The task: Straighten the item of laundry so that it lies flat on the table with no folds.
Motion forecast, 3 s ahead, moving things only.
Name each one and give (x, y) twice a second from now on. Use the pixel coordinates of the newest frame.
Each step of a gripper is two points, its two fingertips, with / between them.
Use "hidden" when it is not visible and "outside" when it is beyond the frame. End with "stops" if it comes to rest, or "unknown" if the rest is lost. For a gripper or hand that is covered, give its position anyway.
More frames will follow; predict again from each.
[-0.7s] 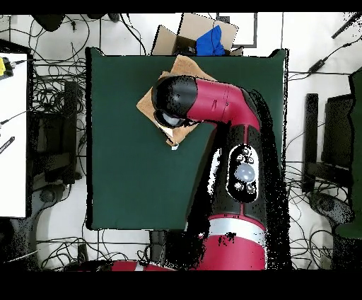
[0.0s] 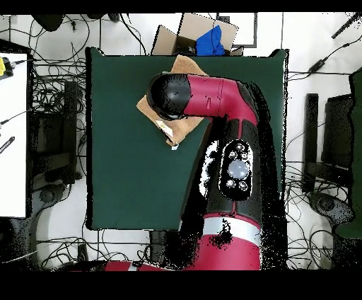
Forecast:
gripper: (185, 94)/(196, 101) (186, 91)/(197, 97) (184, 90)/(195, 97) (179, 87)/(190, 94) (179, 86)/(189, 94) (182, 88)/(193, 95) (185, 89)/(197, 97)

